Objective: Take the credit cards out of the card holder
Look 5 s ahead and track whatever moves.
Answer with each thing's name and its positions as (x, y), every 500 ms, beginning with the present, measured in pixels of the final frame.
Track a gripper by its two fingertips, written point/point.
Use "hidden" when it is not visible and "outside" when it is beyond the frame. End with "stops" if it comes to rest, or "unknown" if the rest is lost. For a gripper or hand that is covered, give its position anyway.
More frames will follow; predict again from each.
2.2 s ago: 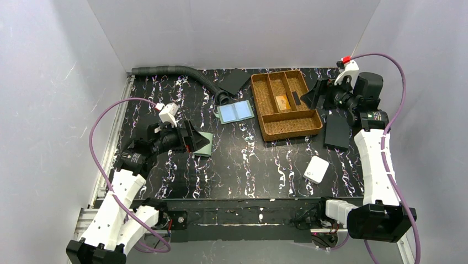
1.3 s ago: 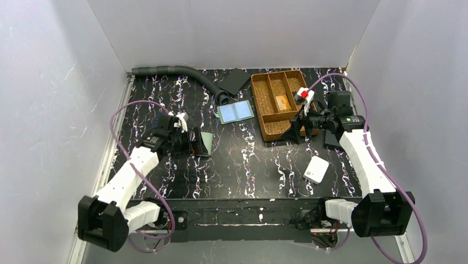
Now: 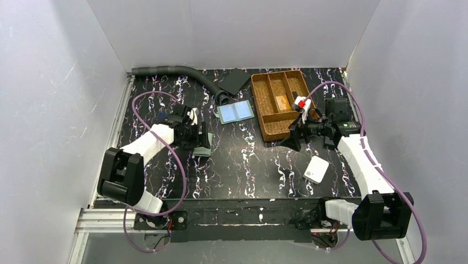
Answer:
green card holder: (203, 144) (203, 144) (204, 144) (206, 143) (212, 147) (224, 152) (235, 153) (238, 153) (240, 151) (242, 149) (245, 149)
left gripper: (209, 148)/(208, 136) (208, 152)/(205, 143) (205, 154)/(202, 148) (202, 152)/(201, 149) (209, 153)/(208, 150) (222, 156)/(221, 152) (232, 156)/(231, 152) (236, 155)/(235, 151) (237, 152)/(237, 146) (238, 148)/(238, 140) (236, 144)/(239, 135)
right gripper: (298, 151)/(280, 144) (298, 152)/(280, 145) (298, 153)/(279, 146) (298, 153)/(279, 147) (297, 154)/(277, 148) (292, 154)/(272, 150) (284, 152)/(264, 150) (272, 153)/(253, 153) (263, 153)/(250, 151) (255, 152)/(247, 149) (251, 153)/(247, 149)

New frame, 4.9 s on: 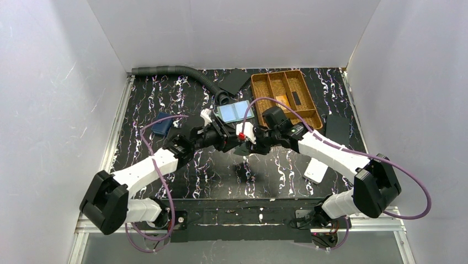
left gripper: (238, 146)/(239, 136) (231, 144)/(236, 135) (241, 162)/(232, 150) (237, 162)/(234, 150) (242, 157)/(240, 149) (247, 155)/(245, 149) (246, 154)/(244, 148) (245, 152)/(244, 148) (246, 152)/(245, 148) (235, 150)/(235, 145) (229, 136)/(227, 133)
right gripper: (248, 152)/(244, 147) (257, 158)/(255, 155) (251, 154)/(250, 152) stops

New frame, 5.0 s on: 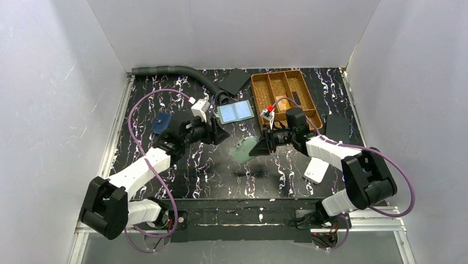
green card holder: (246, 150) (247, 158) (248, 170) (248, 176) (249, 176) (249, 176) (250, 178) (250, 178) (247, 171) (245, 165) (248, 168)
left gripper: (229, 136)/(227, 133) (234, 150)/(232, 147) (240, 160)/(238, 157) (244, 168)/(242, 165) (245, 171)/(243, 168) (246, 173)/(244, 170) (246, 175)/(244, 172) (245, 176)/(244, 173) (240, 170)/(239, 168) (235, 164)/(234, 162) (234, 169)/(233, 167)
right gripper: (250, 156)/(249, 153) (253, 164)/(251, 161) (255, 175)/(253, 172) (256, 179)/(254, 176) (256, 179)/(254, 176) (256, 180)/(254, 177) (256, 181)/(255, 178) (257, 181)/(256, 178) (255, 172)/(253, 170) (253, 164)/(250, 162) (255, 158)/(252, 156)

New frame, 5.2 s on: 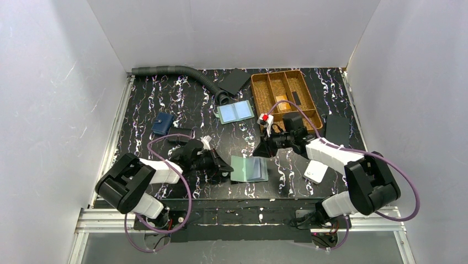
right gripper: (255, 156)/(252, 154) (258, 162)/(255, 160) (257, 166)/(254, 164) (241, 168)/(239, 167) (242, 169)/(239, 168) (245, 170)/(242, 169) (248, 171)/(245, 171) (248, 171)/(245, 171) (248, 171)/(245, 171) (248, 169)/(245, 169) (249, 166)/(244, 167)

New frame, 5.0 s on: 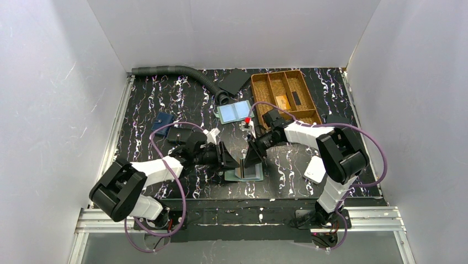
right gripper: (249, 166)/(244, 167) (246, 161)/(242, 161) (245, 158)/(240, 158) (246, 159)/(241, 160) (247, 160)/(242, 160) (248, 159)/(244, 160) (247, 159)/(244, 160) (247, 159)/(243, 159) (245, 161)/(242, 161) stops

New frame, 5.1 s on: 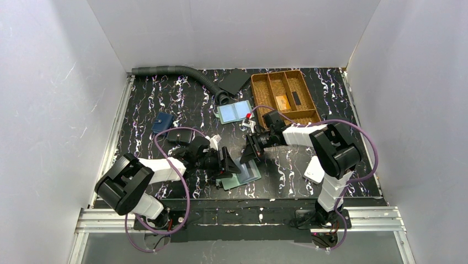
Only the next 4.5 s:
green card holder: (240, 174) (239, 174) (238, 174) (238, 173) (238, 168) (239, 163) (240, 164) stops
left gripper: (233, 176)/(241, 172) (230, 176)/(239, 171) (228, 175)/(236, 170) (226, 174)/(234, 168) (222, 168)/(232, 159) (218, 161)/(230, 150) (234, 159)/(243, 152) (238, 160)/(244, 155) (234, 168)/(239, 163) (229, 171)/(235, 166)

